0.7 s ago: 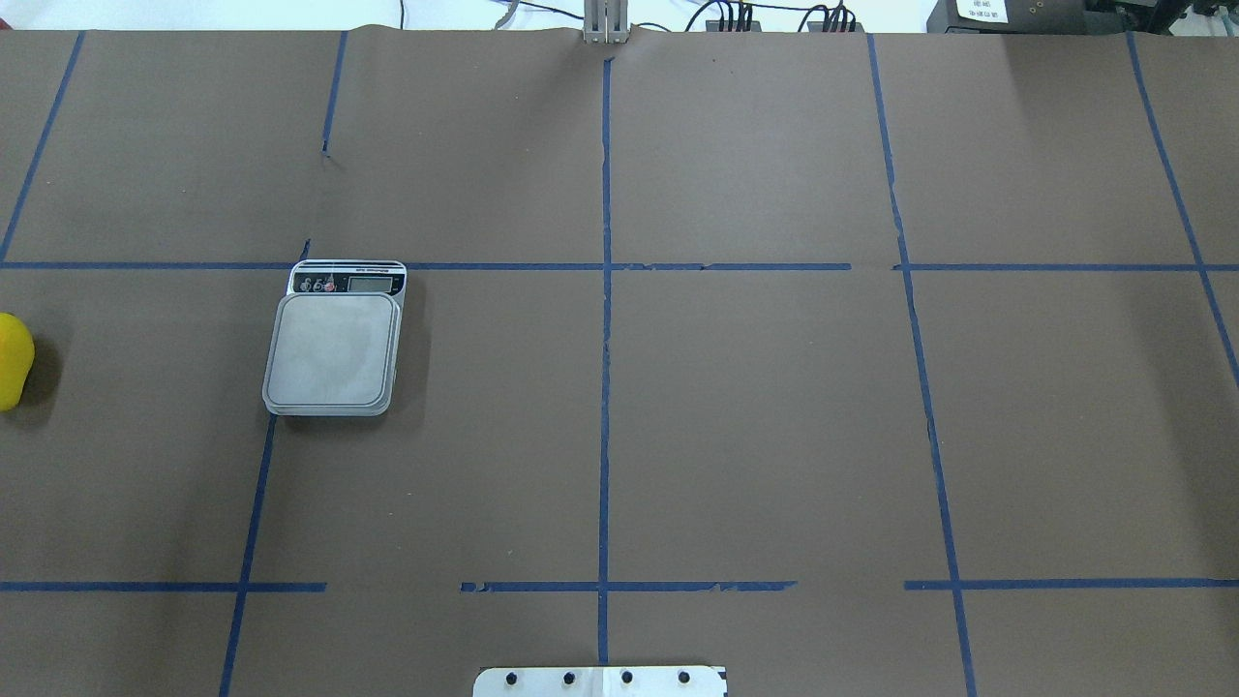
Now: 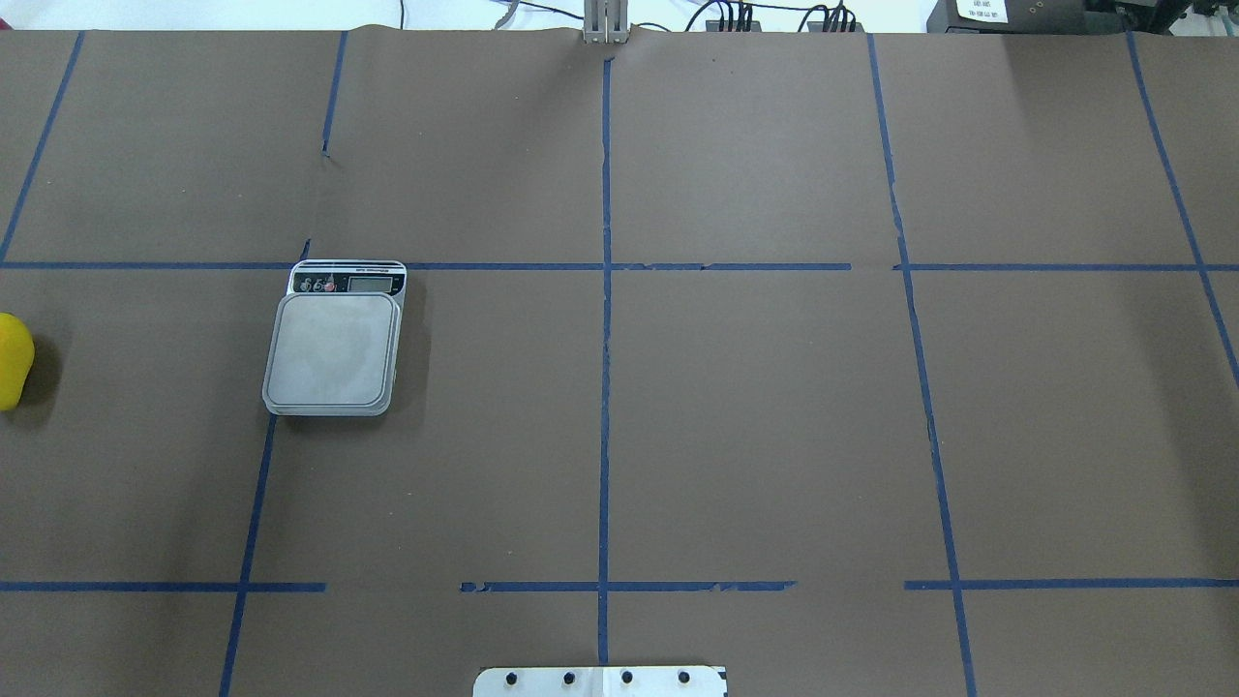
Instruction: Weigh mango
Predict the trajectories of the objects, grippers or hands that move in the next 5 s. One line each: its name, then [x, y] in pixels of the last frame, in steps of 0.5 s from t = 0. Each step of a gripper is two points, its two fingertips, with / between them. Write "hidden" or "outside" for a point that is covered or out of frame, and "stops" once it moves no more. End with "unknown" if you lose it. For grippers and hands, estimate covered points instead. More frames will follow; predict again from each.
yellow mango: [6, 360] [6, 360] [6, 360] [6, 360] [6, 360] [7, 358] [12, 320] [91, 299] [236, 312] [310, 320] [320, 321]
black robot gripper: outside outside outside outside outside [36, 356]/[0, 356] [43, 320]/[0, 320] [125, 297]/[71, 298] [271, 307]/[207, 309] [344, 315]/[278, 316] [356, 314]/[283, 319]

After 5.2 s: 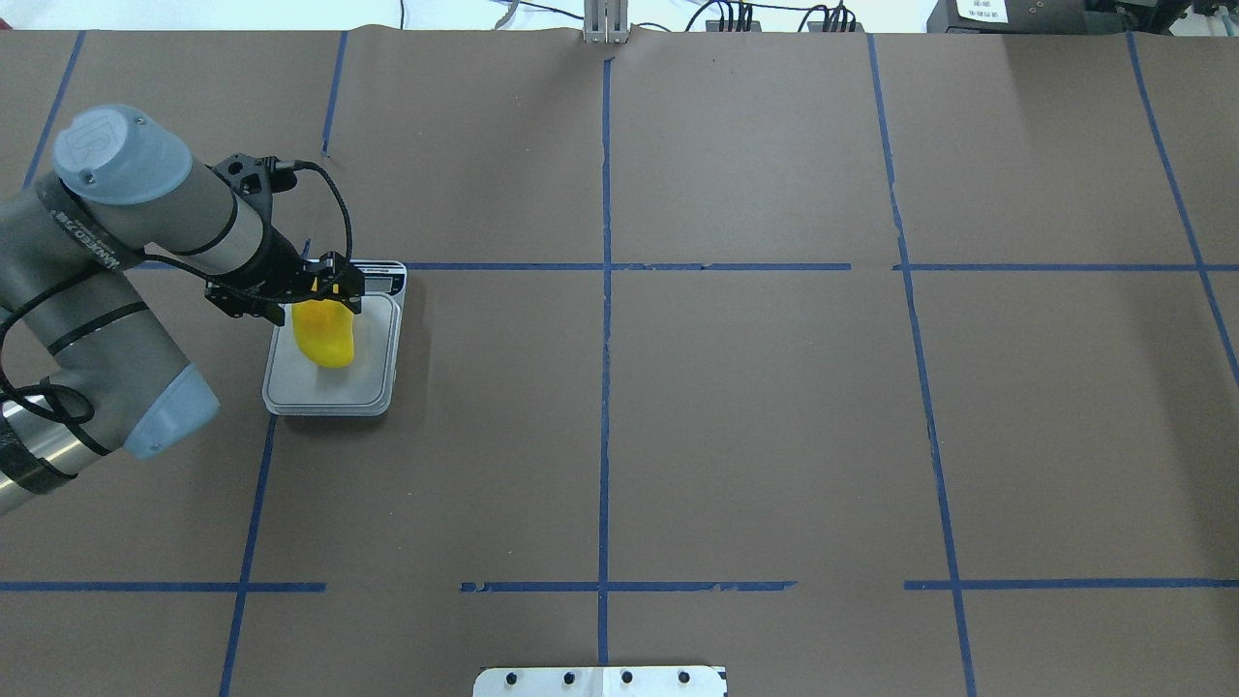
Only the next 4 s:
black robot gripper: [360, 310]/[279, 319] [247, 239]/[160, 244] [29, 186]/[0, 186] outside outside outside outside outside outside

